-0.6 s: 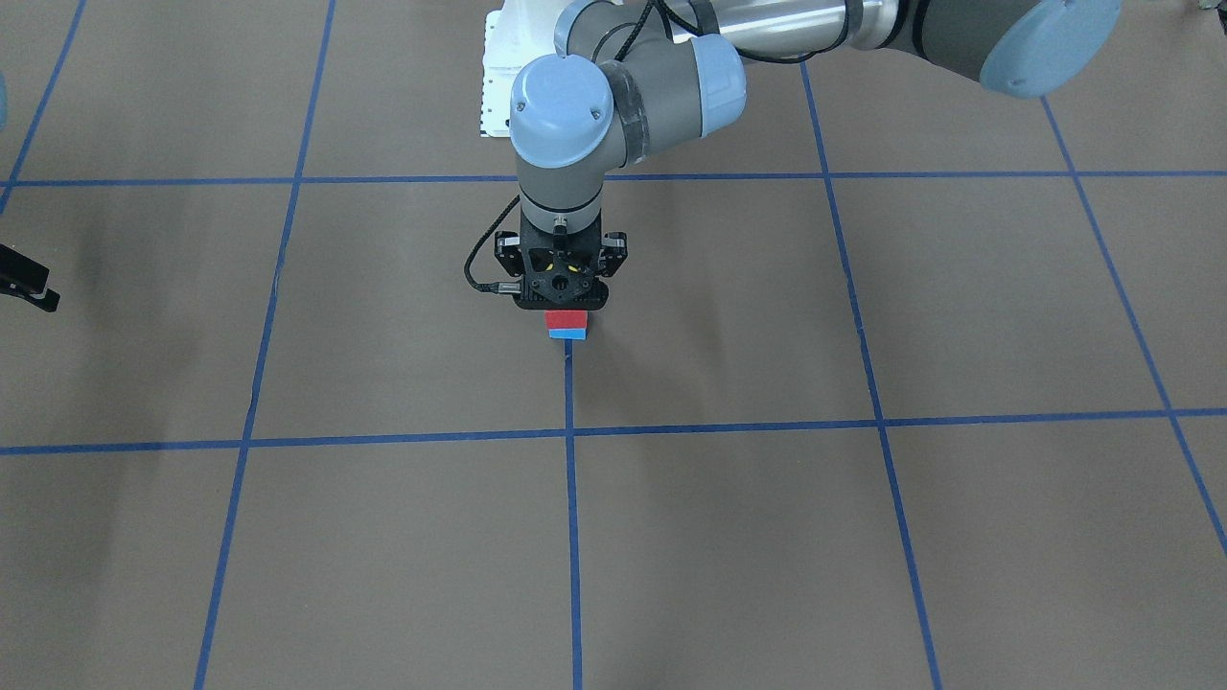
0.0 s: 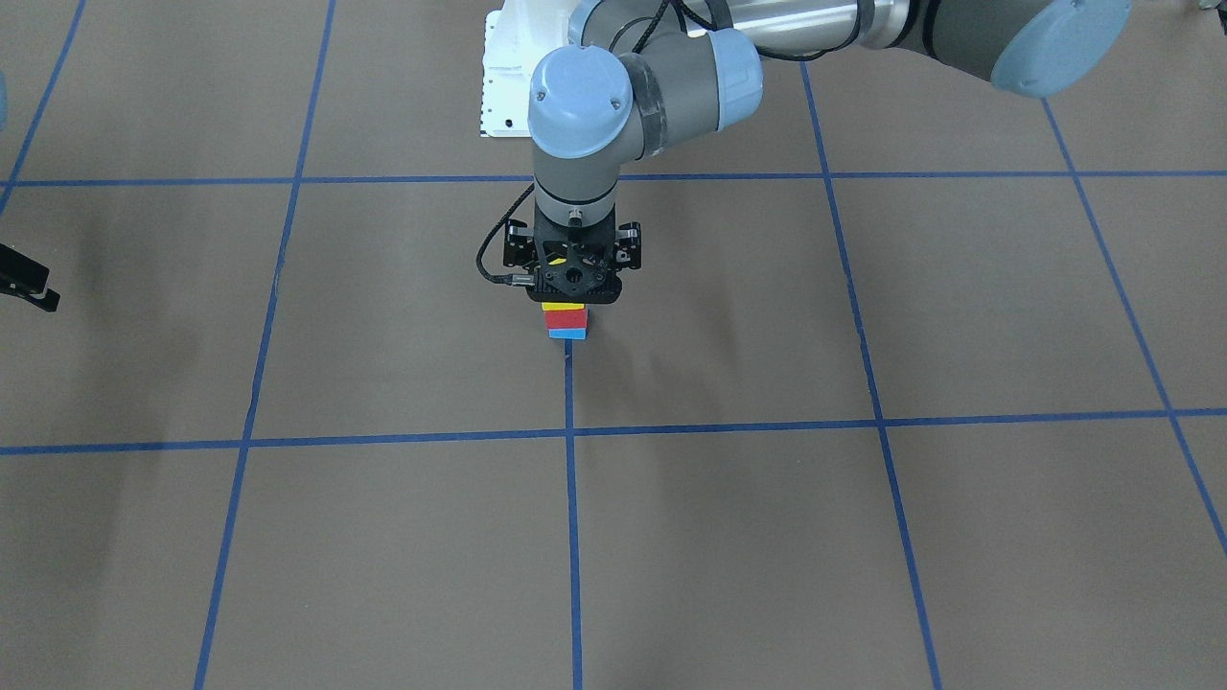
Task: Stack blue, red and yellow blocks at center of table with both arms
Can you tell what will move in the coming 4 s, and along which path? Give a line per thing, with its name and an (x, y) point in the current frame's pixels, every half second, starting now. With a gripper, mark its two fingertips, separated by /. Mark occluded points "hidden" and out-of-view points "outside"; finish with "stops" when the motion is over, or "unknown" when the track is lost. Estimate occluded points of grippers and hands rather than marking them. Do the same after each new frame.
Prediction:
robot's left gripper: (607, 280)/(535, 277) (676, 236)/(602, 228) (816, 214)/(740, 200) (1076, 237)/(992, 220) outside/(1225, 264) outside stops
robot's right gripper: (54, 305)/outside (52, 305)/outside (34, 306)/outside outside outside outside outside outside outside

